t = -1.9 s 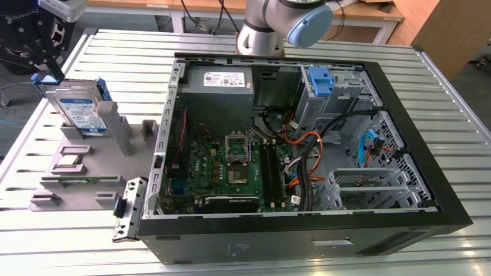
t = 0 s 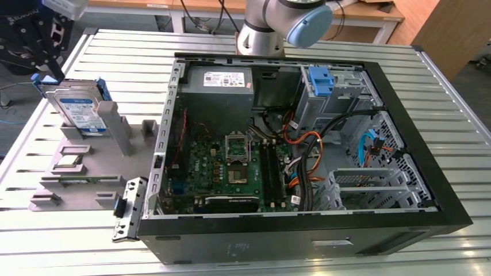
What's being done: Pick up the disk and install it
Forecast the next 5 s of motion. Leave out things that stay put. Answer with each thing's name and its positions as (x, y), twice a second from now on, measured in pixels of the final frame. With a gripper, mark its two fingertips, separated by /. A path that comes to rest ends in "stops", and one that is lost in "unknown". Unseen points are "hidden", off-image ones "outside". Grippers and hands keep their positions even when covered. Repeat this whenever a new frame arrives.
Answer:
gripper: (58, 78)/(58, 78) (58, 78)/(58, 78) (58, 78)/(58, 78) (59, 78)/(58, 78) (59, 78)/(59, 78) (60, 78)/(60, 78) (60, 78)/(60, 78) (61, 78)/(61, 78) (64, 78)/(64, 79) (67, 79)/(67, 79) (68, 81)/(68, 81)

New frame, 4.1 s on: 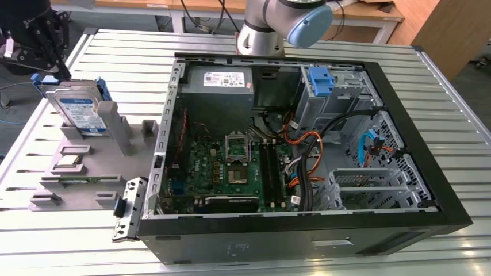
gripper: (64, 79)/(64, 79) (67, 80)/(67, 80) (68, 81)/(68, 81) (69, 81)/(69, 81) (68, 81)/(68, 81) (68, 81)/(68, 81) (68, 81)/(68, 81) (69, 81)/(68, 81) (70, 80)/(68, 83) (72, 76)/(64, 87) (74, 72)/(61, 90)

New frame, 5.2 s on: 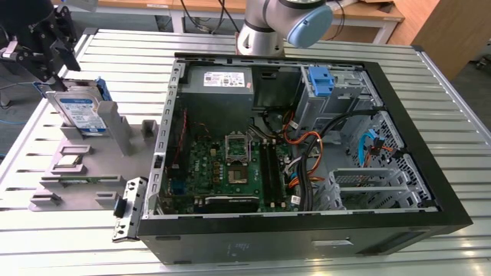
gripper: (74, 71)/(61, 90) (76, 73)/(62, 92) (77, 76)/(64, 95) (79, 78)/(66, 97) (80, 80)/(67, 99) (81, 82)/(69, 101) (82, 85)/(70, 103) stops

